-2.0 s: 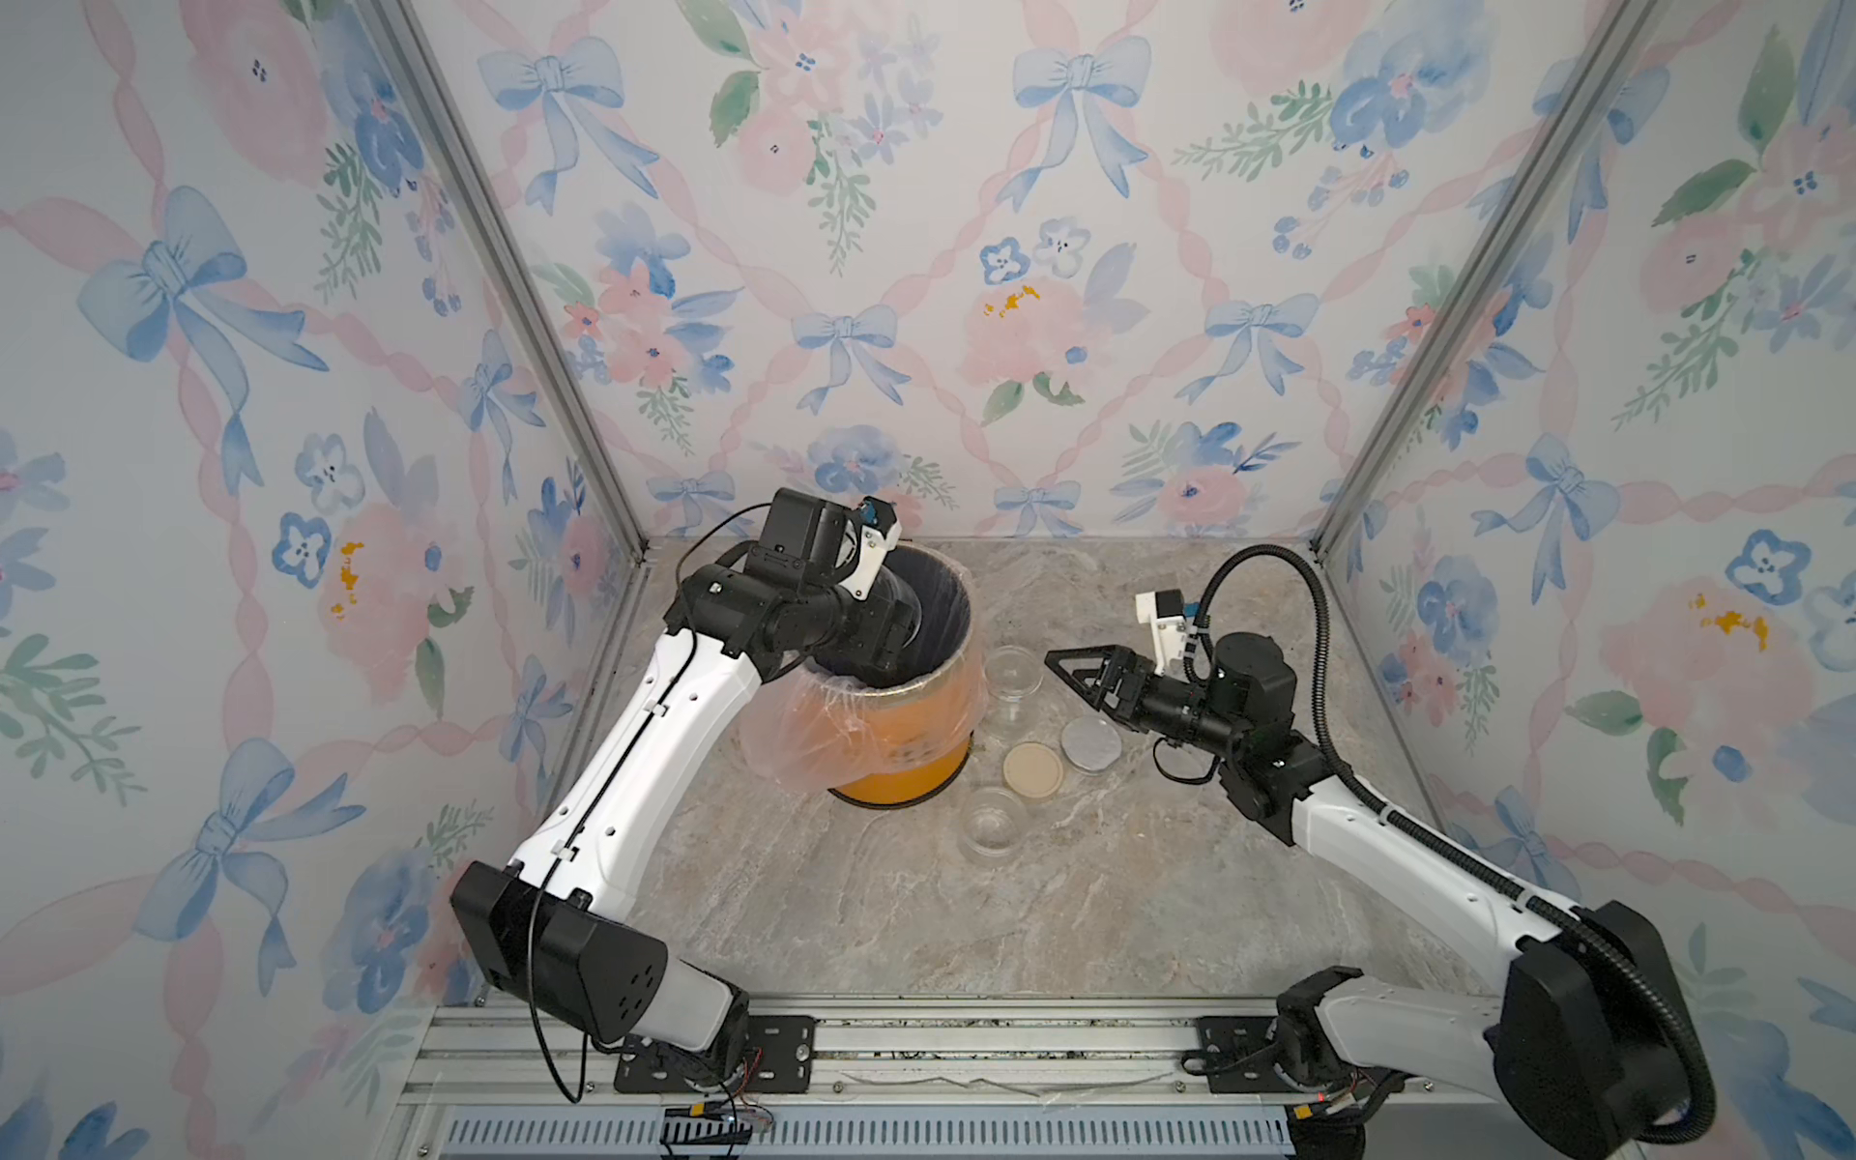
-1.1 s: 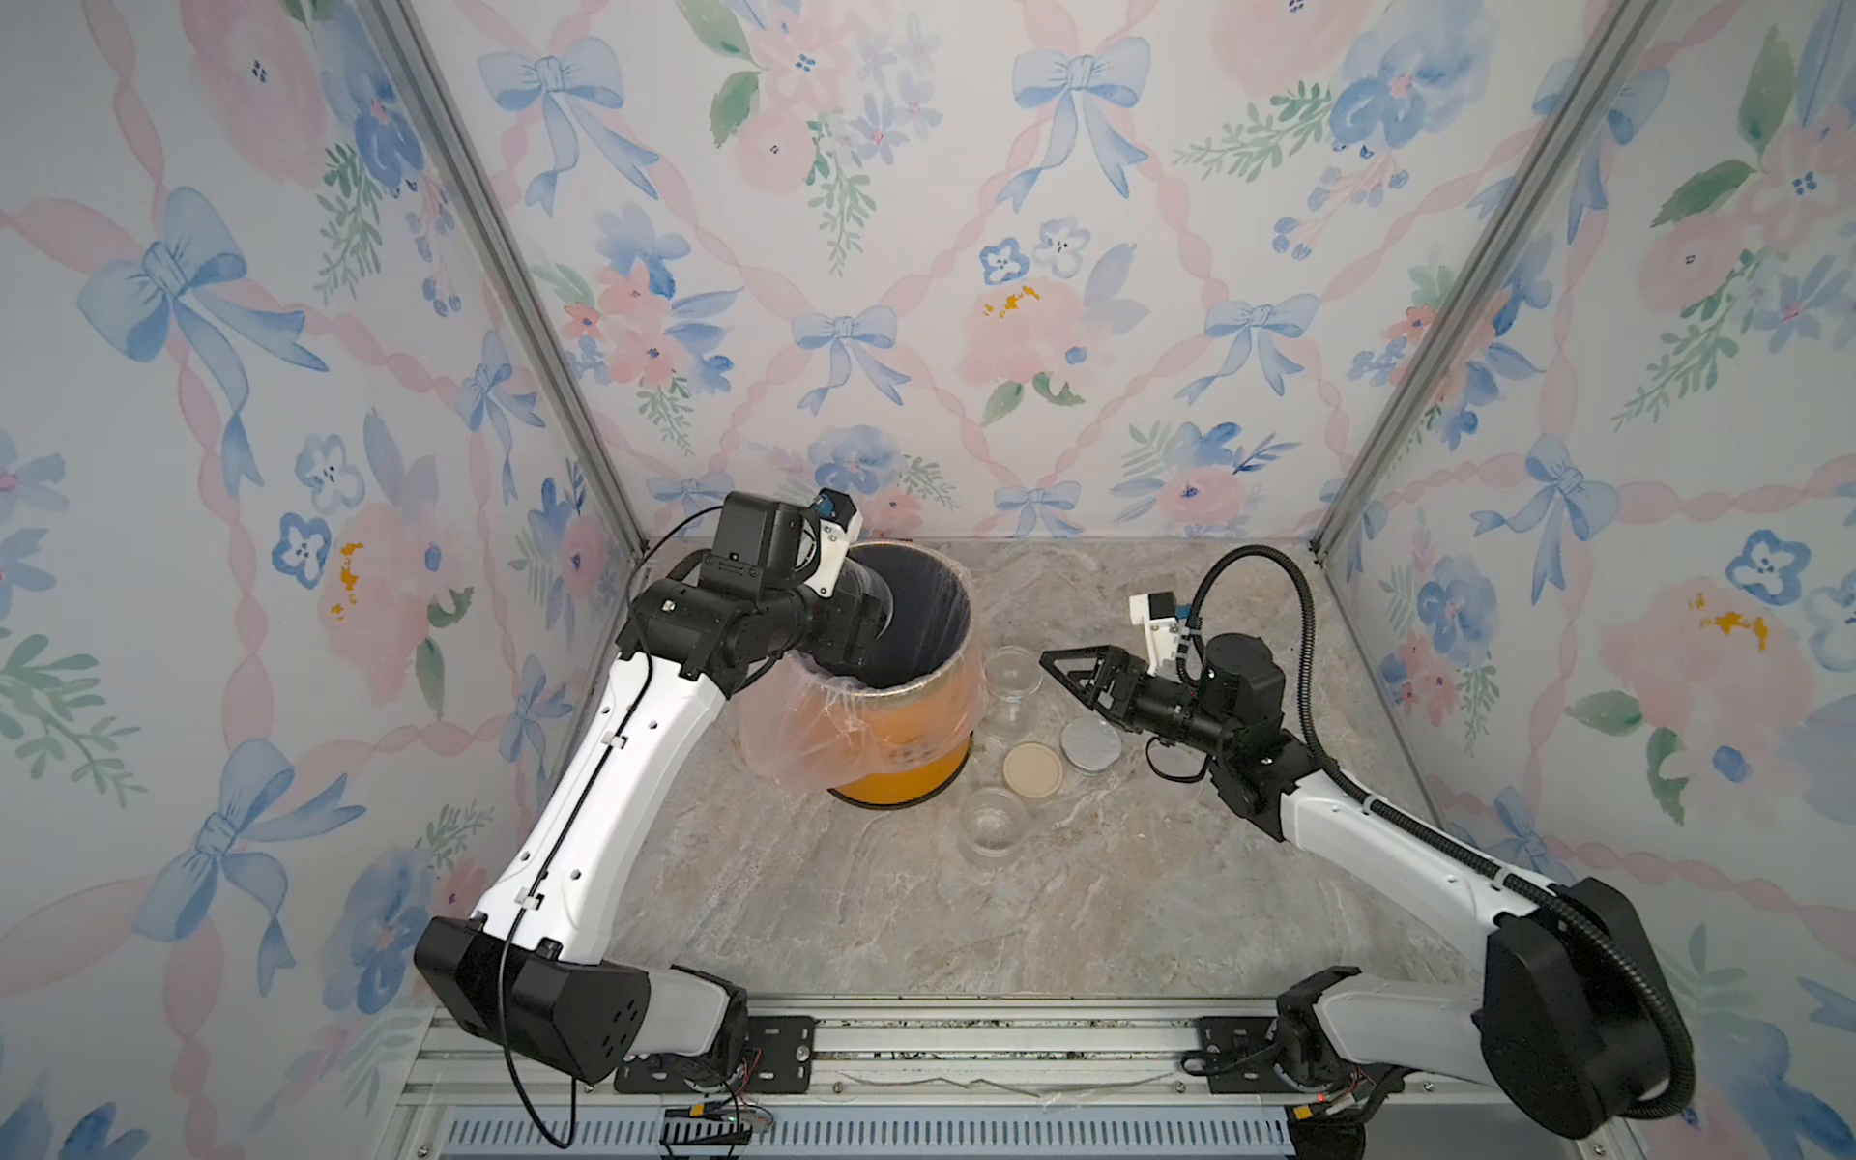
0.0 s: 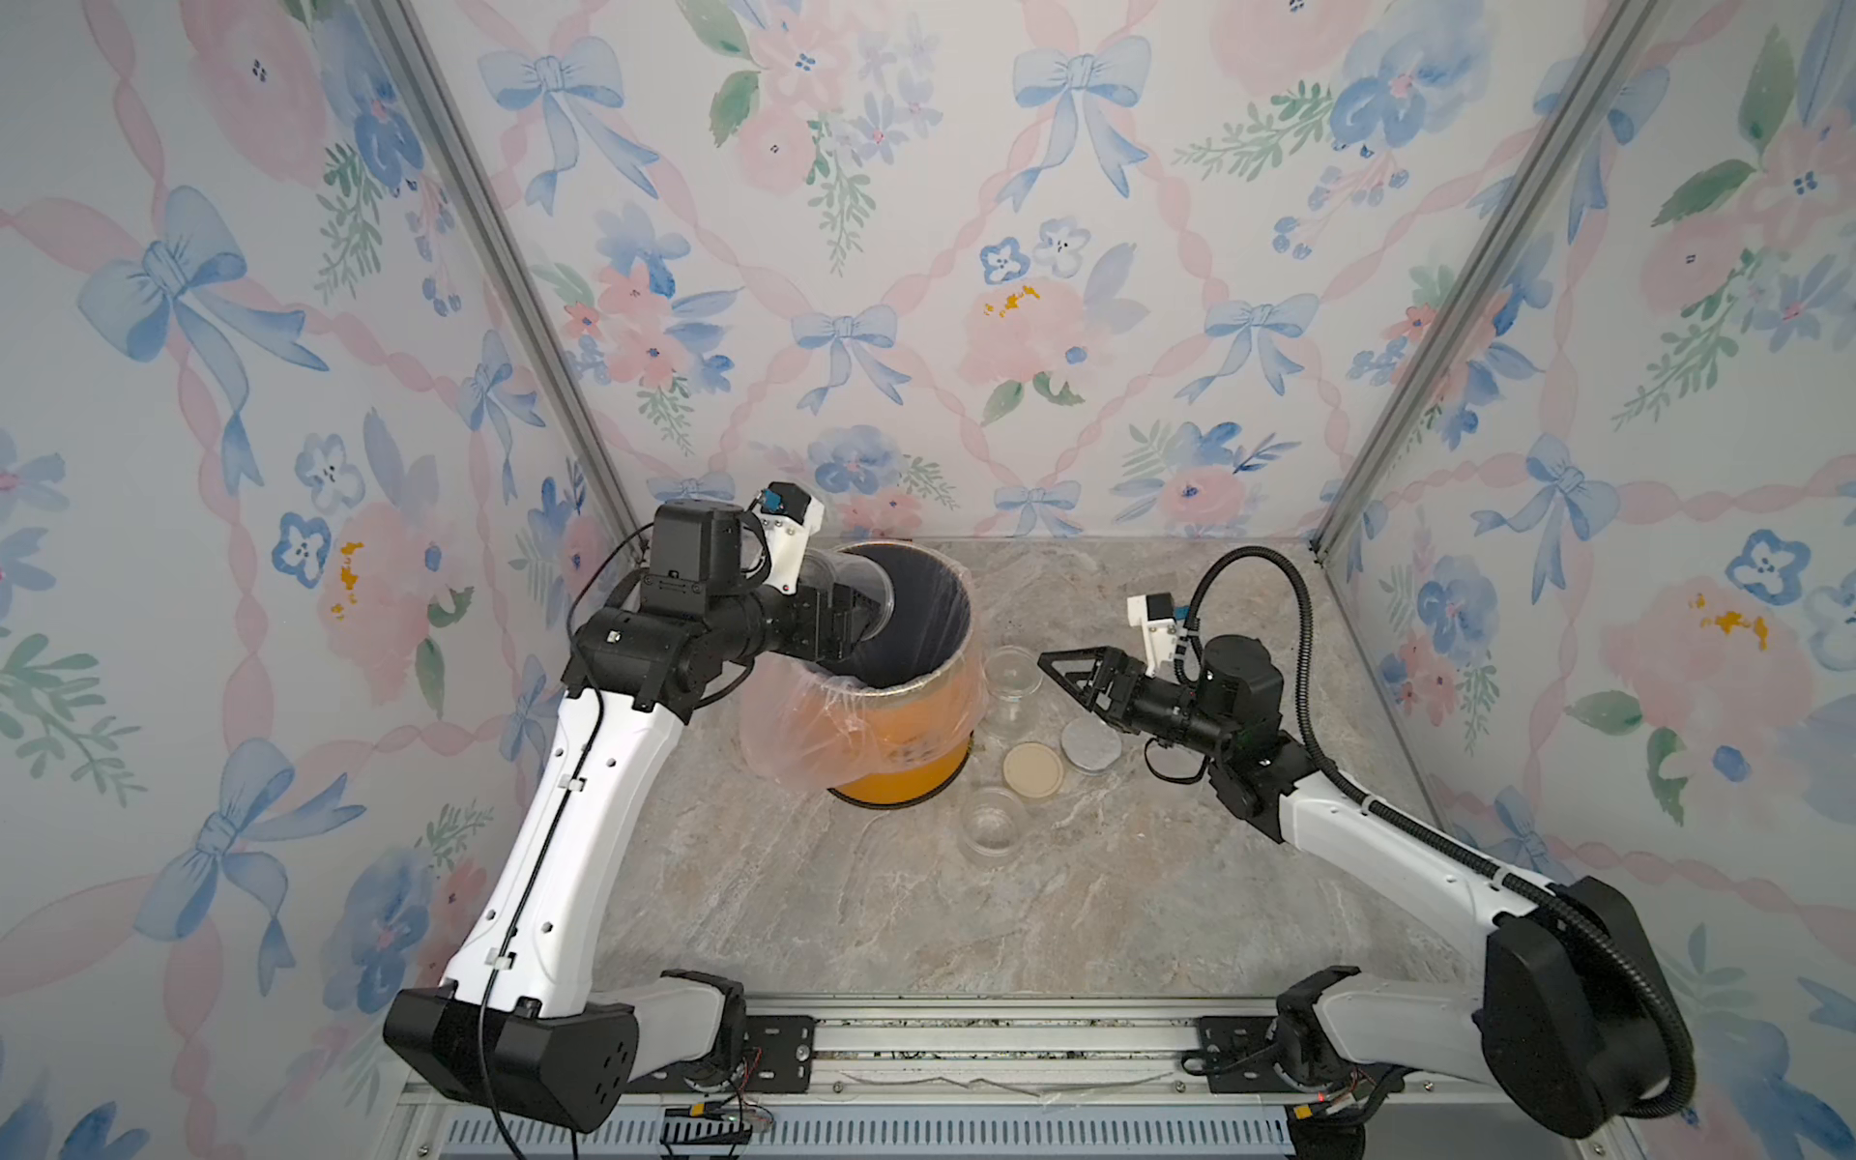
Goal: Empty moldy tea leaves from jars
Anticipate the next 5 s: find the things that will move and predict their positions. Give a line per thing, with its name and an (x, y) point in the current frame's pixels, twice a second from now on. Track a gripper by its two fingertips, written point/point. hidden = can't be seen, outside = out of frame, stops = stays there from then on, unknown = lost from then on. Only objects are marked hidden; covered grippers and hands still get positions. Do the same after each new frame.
clear glass jar: (847, 597) (847, 568) (893, 545) (949, 540) (965, 549) (968, 560) (975, 555) (999, 537) (1092, 568) (1100, 707) (1096, 784)
robot's left gripper: (813, 597)/(876, 608) (810, 556)/(876, 586) (869, 526)/(931, 578) (948, 519)/(1003, 581) (963, 514)/(1017, 582) (974, 524)/(1026, 594) (967, 528)/(1021, 594) (962, 530)/(1028, 601) (872, 546)/(958, 583) (766, 604)/(863, 623) (746, 661)/(840, 681)
robot's right gripper: (1043, 658)/(1065, 673) (1038, 644)/(1054, 665) (1036, 589)/(1035, 606) (1021, 557)/(1014, 563) (992, 535)/(995, 539) (977, 515)/(991, 517) (971, 510)/(984, 515) (1007, 488)/(1018, 497) (1121, 512)/(1142, 523) (1091, 662)/(1143, 652) (1073, 770)/(1130, 749)

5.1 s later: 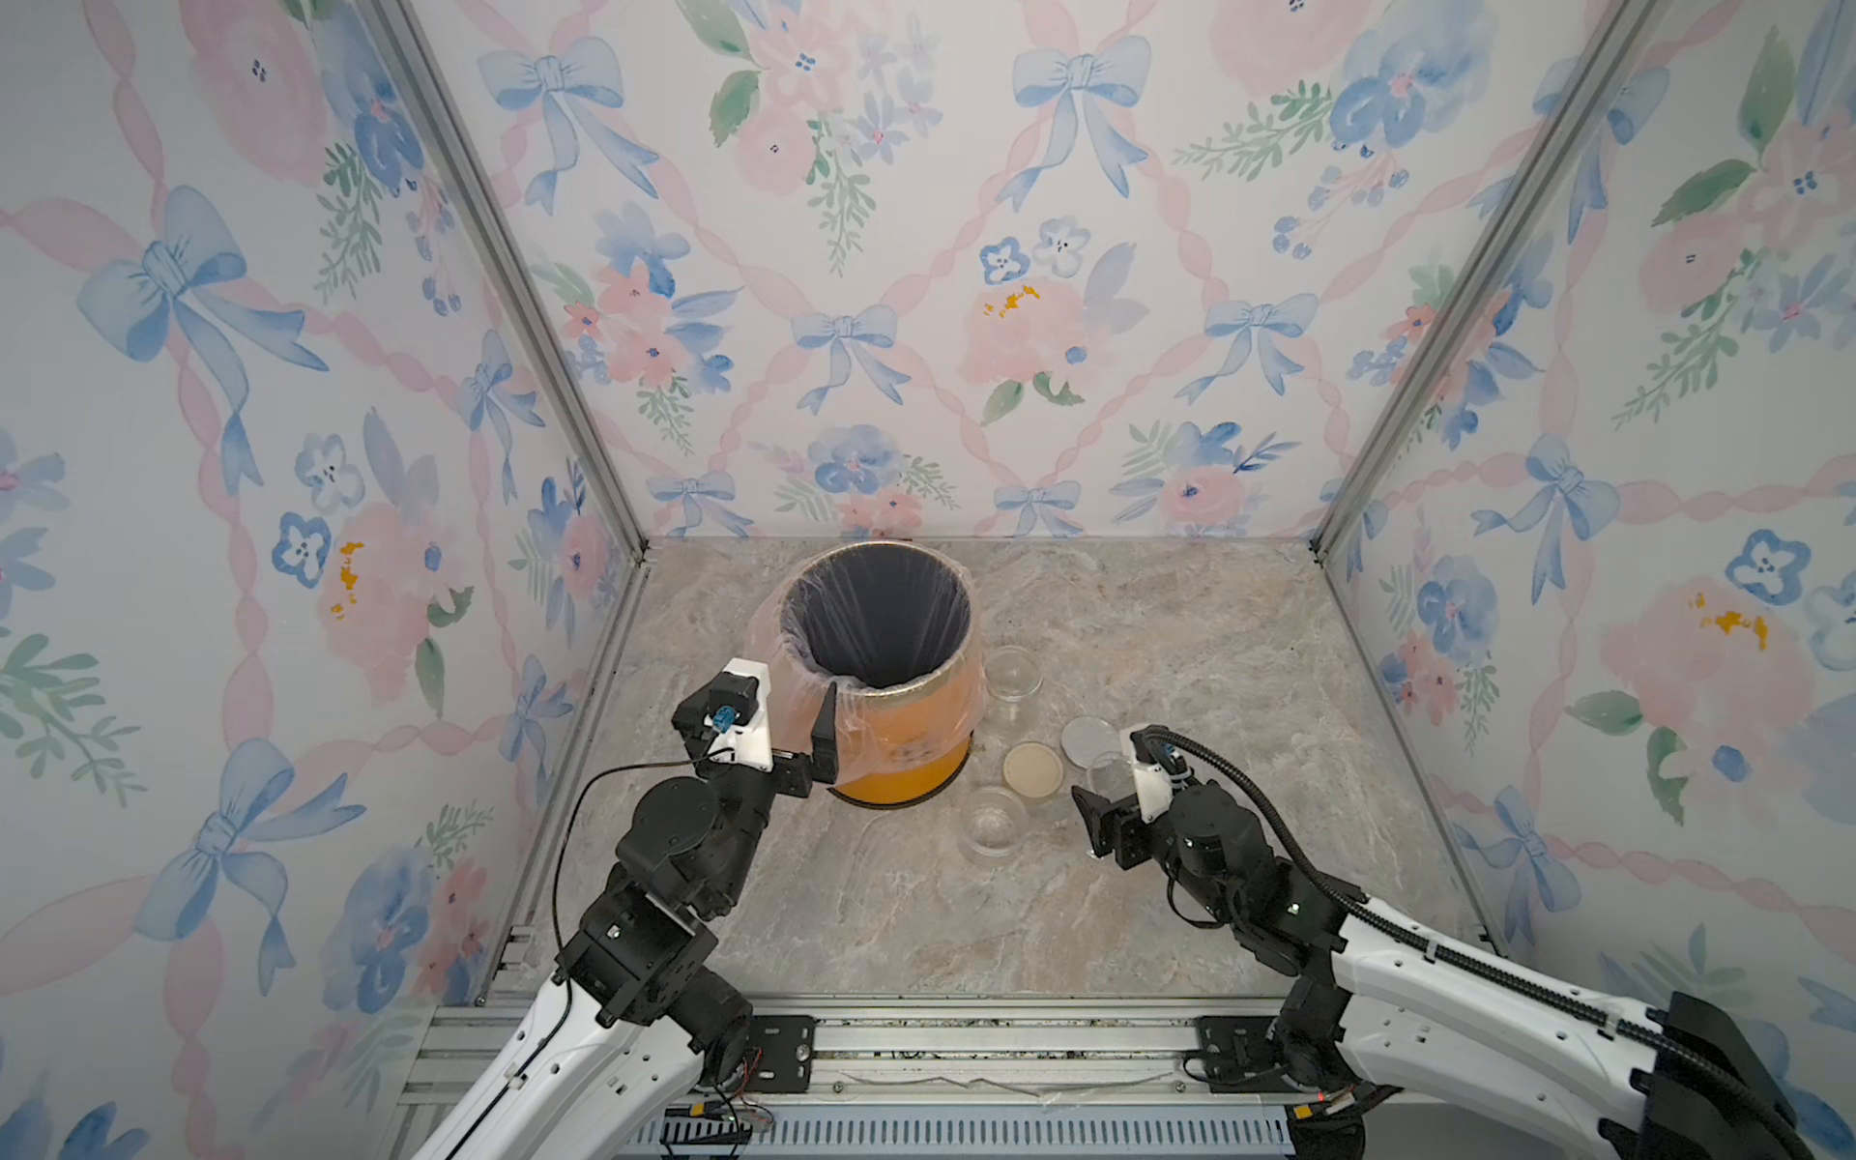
robot's left gripper: (737, 667)/(832, 685) (722, 666)/(820, 680) (720, 665)/(818, 679) (718, 666)/(815, 679) (678, 664)/(778, 662) (639, 682)/(726, 656) (655, 734)/(734, 710) (703, 719)/(776, 712) (727, 703)/(796, 705) stops
robot's right gripper: (1075, 786)/(1130, 764) (1060, 788)/(1115, 767) (1045, 790)/(1102, 767) (1041, 787)/(1104, 763) (1127, 714)/(1198, 704) (1237, 700)/(1313, 723) (1262, 736)/(1336, 763) (1258, 730)/(1335, 753) (1242, 726)/(1317, 742) (1211, 727)/(1282, 734) (1205, 680)/(1275, 684)

